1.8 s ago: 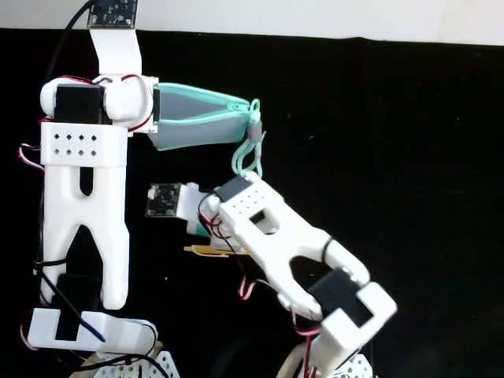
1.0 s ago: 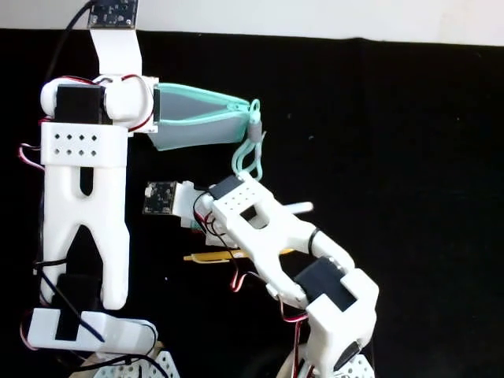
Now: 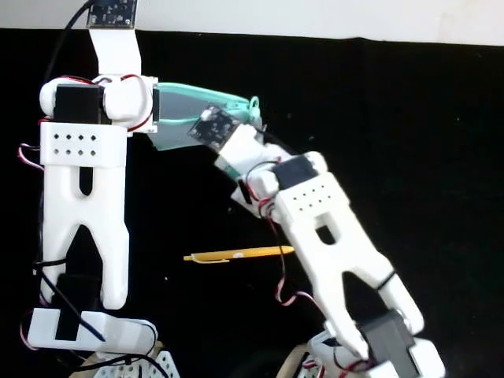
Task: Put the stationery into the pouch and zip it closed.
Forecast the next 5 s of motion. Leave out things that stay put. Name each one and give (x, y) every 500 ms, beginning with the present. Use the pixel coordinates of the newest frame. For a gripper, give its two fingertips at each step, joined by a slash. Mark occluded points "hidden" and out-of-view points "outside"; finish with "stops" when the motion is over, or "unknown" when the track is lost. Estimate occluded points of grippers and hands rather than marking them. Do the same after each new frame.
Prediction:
mesh pouch with mint zipper: (197, 116) (197, 116) (197, 116) (197, 116) (197, 116) (194, 113) (190, 109) (186, 105) stops
green and white glue stick: (238, 176) (251, 160) (261, 103) (243, 41) (209, 11) (180, 13) (170, 22) (169, 29) (169, 37) (171, 46) (170, 48)
red pen: hidden hidden hidden (229, 74) (196, 45) (171, 45) (163, 52) (161, 58) (160, 61) hidden hidden
left gripper: (157, 103)/(157, 111) (157, 103)/(157, 111) (157, 103)/(157, 111) (157, 103)/(157, 111) (157, 103)/(157, 111) (154, 97)/(155, 105) (150, 91)/(152, 99) (147, 85)/(149, 93) (146, 83)/(148, 90) (147, 84)/(149, 92) (147, 87)/(150, 94)
right gripper: (243, 191)/(254, 179) (252, 175)/(265, 165) (249, 120)/(274, 112) (220, 56)/(260, 48) (185, 19)/(227, 12) (161, 26)/(195, 20) (153, 39)/(184, 33) (150, 45)/(181, 40) (150, 50)/(181, 46) (153, 52)/(183, 50) (153, 53)/(182, 50)

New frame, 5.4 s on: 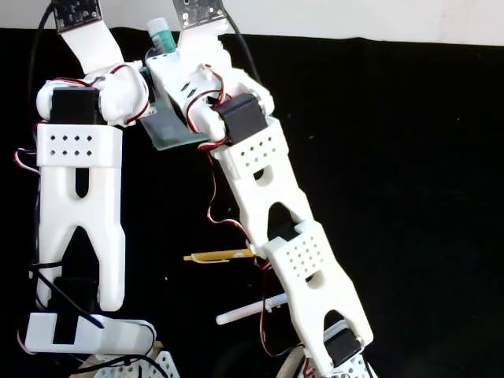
green and white glue stick: (166, 47) (160, 31) (154, 34) (157, 36) (161, 47) (161, 45) (161, 47) (161, 47) (161, 47) (157, 48) (172, 99)
right gripper: (151, 53)/(182, 48) (144, 37)/(175, 33) (139, 38)/(169, 35) (141, 39)/(172, 36) (143, 40)/(177, 39) (145, 51)/(178, 50) (150, 64)/(181, 62) (158, 69)/(183, 66) (166, 66)/(184, 65) (164, 73)/(187, 70) (172, 77)/(189, 73)

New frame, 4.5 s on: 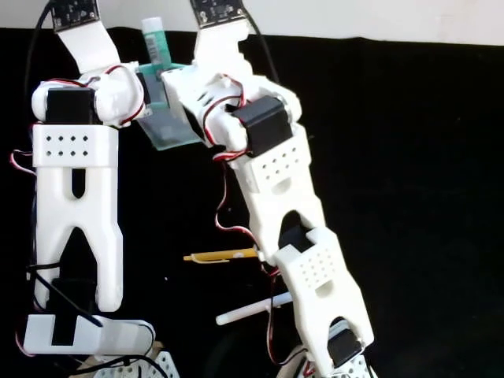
green and white glue stick: (157, 48) (172, 99) (176, 109) stops
right gripper: (164, 73)/(187, 70) (172, 77)/(189, 73) (178, 85)/(194, 80) (182, 93)/(199, 87) (194, 126)/(210, 117) (216, 196)/(230, 182) (230, 247)/(239, 227) (238, 283)/(241, 260) (242, 307)/(241, 284) (240, 311)/(238, 295) (239, 307)/(237, 297)

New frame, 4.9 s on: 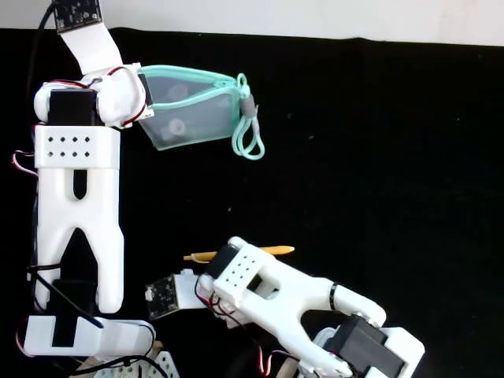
white pen: (266, 302) (268, 282) (269, 262) (271, 186) (273, 95) hidden hidden (169, 49) (174, 71) hidden (189, 113)
right gripper: (239, 313)/(236, 303) (241, 283)/(242, 274) (244, 253)/(248, 244) (251, 171)/(261, 165) (260, 76)/(276, 73) (228, 17)/(247, 16) (187, 10)/(206, 7) (162, 25)/(179, 20) (161, 57)/(176, 53) (172, 98)/(192, 88) (178, 85)/(203, 77)

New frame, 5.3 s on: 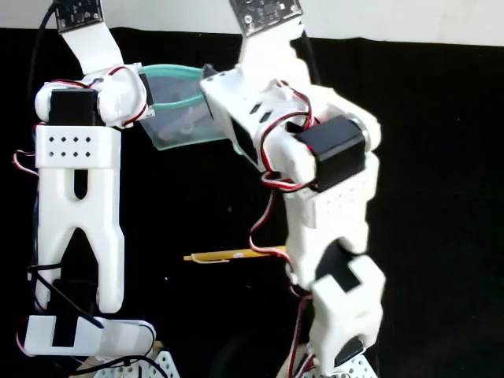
yellow pen: (239, 254) (239, 254) (239, 254) (239, 254) (239, 254) hidden hidden (250, 255) (277, 230) (307, 183) (307, 103)
right gripper: (208, 69)/(242, 61) (219, 153)/(243, 140) (231, 218)/(245, 200) (234, 250)/(240, 228) (221, 262)/(221, 240) (211, 263)/(210, 249) (212, 254)/(213, 244) (215, 245)/(219, 236) (254, 207)/(262, 202) (297, 155)/(308, 153) (298, 73)/(314, 71)

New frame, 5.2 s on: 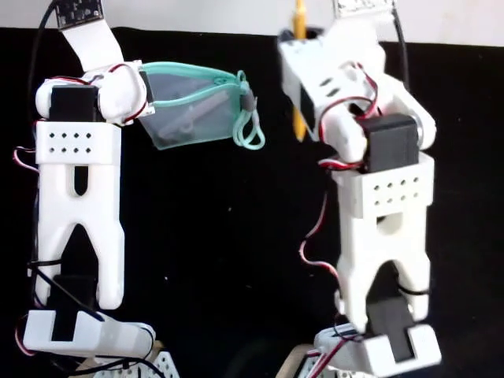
mesh pouch with mint zipper: (189, 105) (189, 105) (189, 105) (189, 105) (192, 106) (193, 106) (191, 105) (197, 102) (219, 110) (245, 121) (254, 125)
green and white glue stick: (184, 107) (184, 107) (184, 107) (184, 107) (186, 108) hidden (186, 108) (190, 105) (211, 114) (236, 125) (245, 130)
red pen: (194, 110) (194, 110) (194, 110) (194, 110) (195, 110) (196, 110) (195, 110) (200, 109) (221, 119) (245, 132) (254, 137)
white pen: (194, 114) (194, 114) (194, 114) (194, 114) (195, 115) (196, 115) (195, 115) (199, 113) (219, 121) (243, 133) (251, 137)
yellow pen: (299, 67) (241, 28) (195, 33) (177, 51) (184, 85) hidden (199, 98) (204, 97) (226, 105) (252, 114) (262, 118)
left gripper: (147, 85)/(150, 93) (147, 85)/(150, 93) (147, 85)/(150, 93) (148, 85)/(150, 93) (151, 85)/(154, 93) (153, 85)/(155, 93) (150, 84)/(153, 92) (158, 77)/(160, 85) (180, 82)/(182, 90) (207, 90)/(208, 98) (216, 93)/(217, 101)
right gripper: (291, 35)/(309, 33) outside (160, 12)/(180, 6) (160, 33)/(180, 26) (172, 70)/(190, 66) (184, 98)/(205, 87) (218, 51)/(265, 31) (300, 28)/(350, 18) (335, 27)/(381, 24) (358, 32)/(398, 34) (366, 34)/(404, 38)

